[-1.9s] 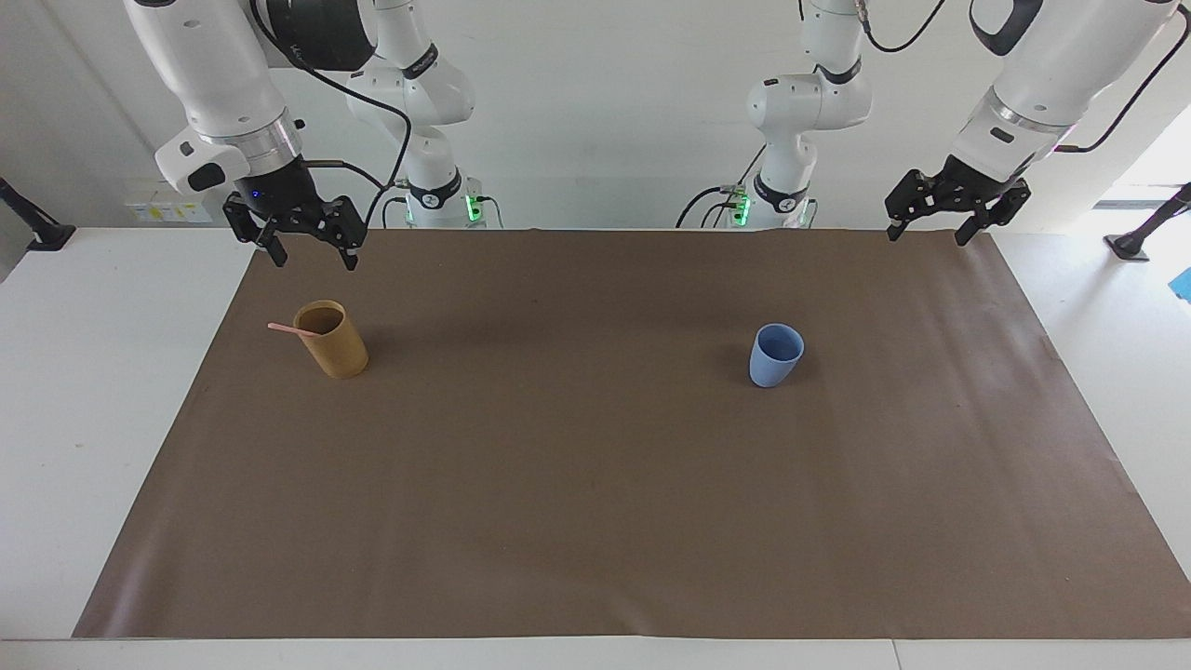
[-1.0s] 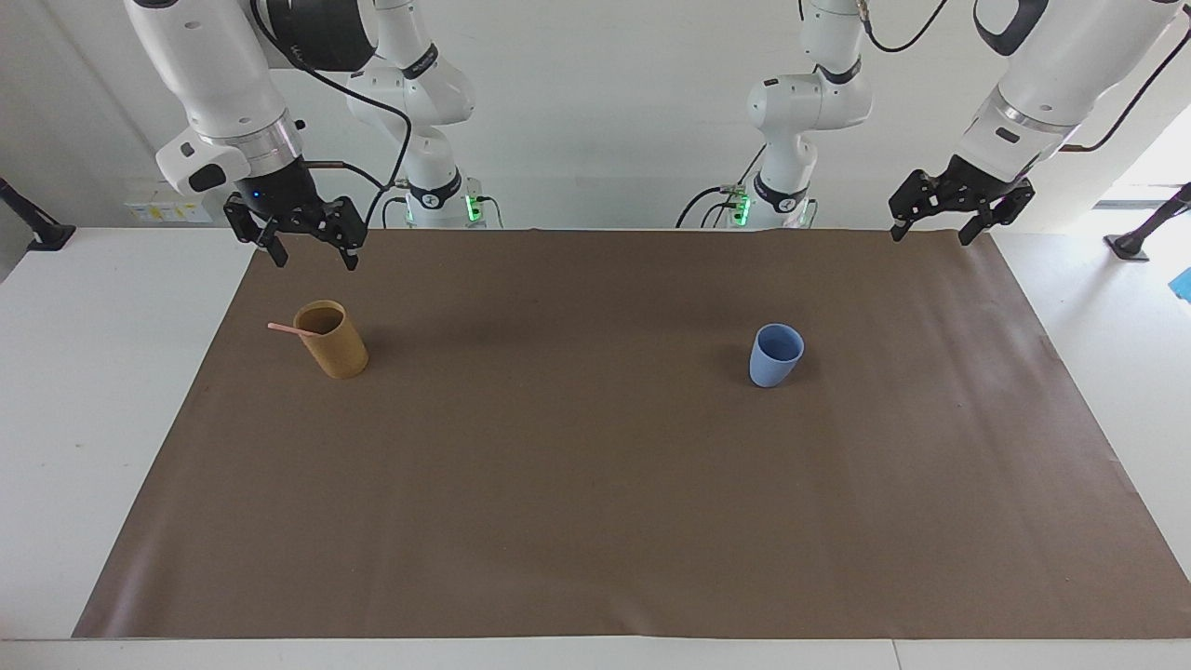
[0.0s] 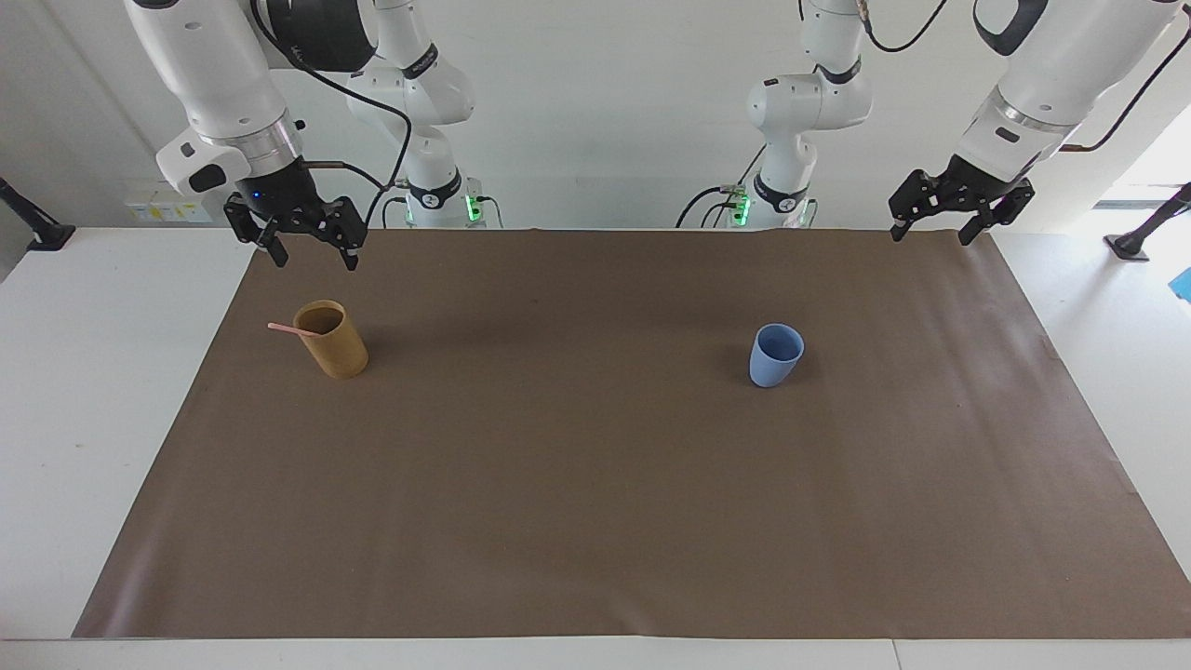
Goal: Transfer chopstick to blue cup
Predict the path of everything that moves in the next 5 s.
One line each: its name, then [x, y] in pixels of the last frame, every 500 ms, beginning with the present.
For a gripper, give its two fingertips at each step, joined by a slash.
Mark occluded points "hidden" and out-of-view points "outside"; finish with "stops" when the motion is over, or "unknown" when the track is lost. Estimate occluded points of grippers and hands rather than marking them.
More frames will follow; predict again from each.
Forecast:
blue cup: [776, 356] [776, 356] [776, 356] [776, 356] [776, 356] [776, 356] [776, 356] [777, 350] [724, 343] [639, 342] [605, 341]
robot's left gripper: [900, 236]/[963, 239] [869, 272]/[928, 275] [802, 315]/[855, 314] [787, 343]/[836, 338] [784, 349]/[832, 344] [784, 350]/[831, 346] [794, 352]/[810, 351] [802, 348]/[805, 348] [751, 332]/[753, 332] [659, 339]/[662, 338] [623, 338]/[625, 338]
robot's right gripper: [286, 263]/[351, 266] [286, 263]/[351, 266] [286, 263]/[351, 266] [284, 263]/[350, 266] [264, 271]/[330, 274] [225, 328]/[293, 324] [246, 336]/[301, 332] [268, 333]/[290, 331] [276, 327]/[283, 327] stops

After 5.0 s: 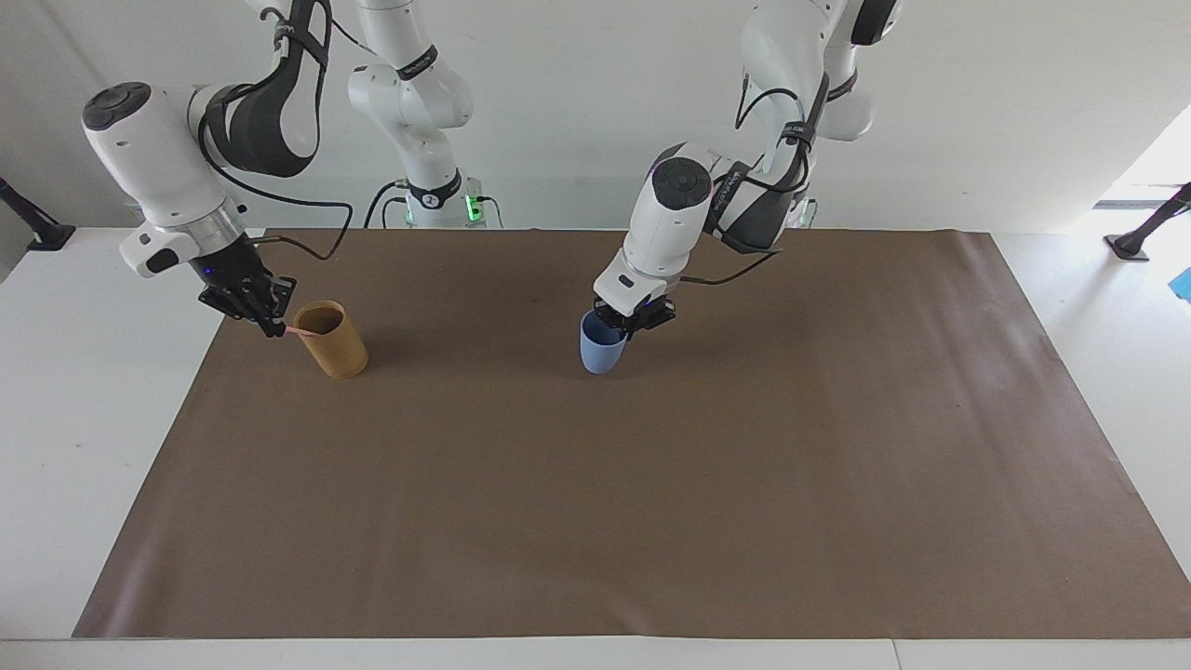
pink chopstick: [315, 335] [309, 333] [298, 300] [320, 296] [413, 298] [497, 306] [549, 317] [563, 321] [575, 334] stops
robot's left gripper: [622, 338]/[625, 338] [614, 342]/[616, 342] [613, 346]/[627, 346] [606, 343]/[658, 342] [703, 322]/[759, 320] [838, 299]/[897, 300] [875, 283]/[938, 285] [905, 274]/[968, 273] [912, 232]/[976, 232] stops
robot's right gripper: [274, 333]/[279, 333] [262, 327]/[268, 327] [245, 288]/[251, 288] [265, 282]/[269, 284] [360, 279]/[364, 282] [455, 291]/[459, 293] [507, 303]/[511, 305] [520, 319]/[524, 321] [543, 329]/[547, 330] [530, 324]/[556, 333] [460, 308]/[509, 327]

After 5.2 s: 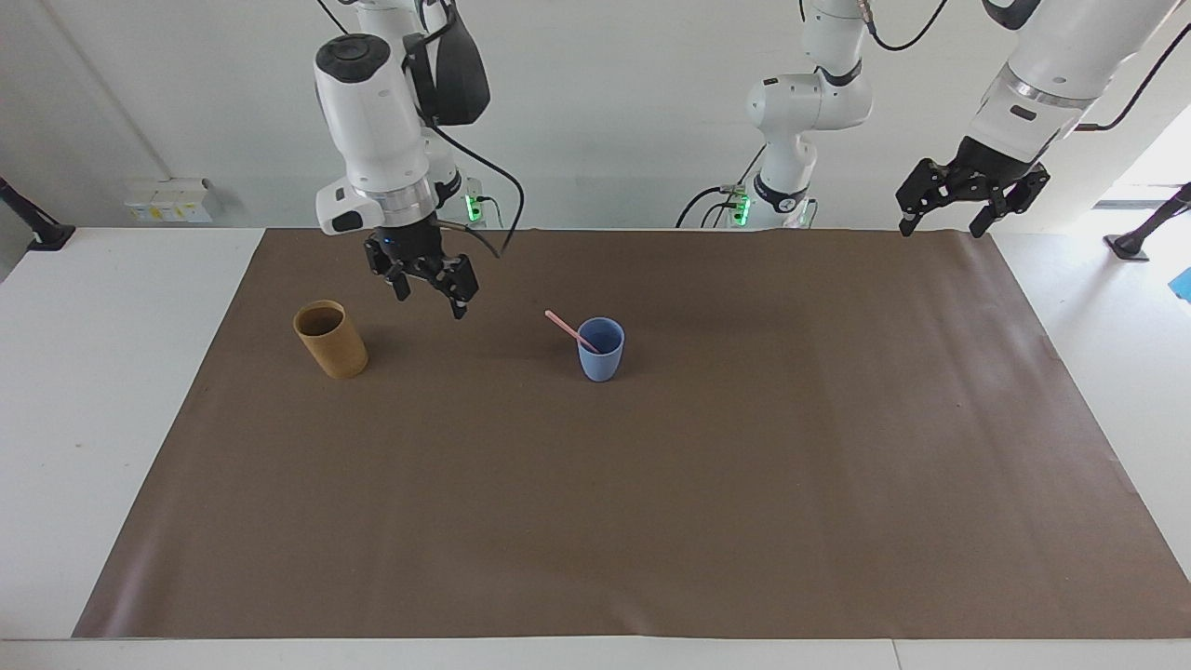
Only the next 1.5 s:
robot's right gripper: [405, 298]/[458, 315] [314, 265]/[377, 275] stops

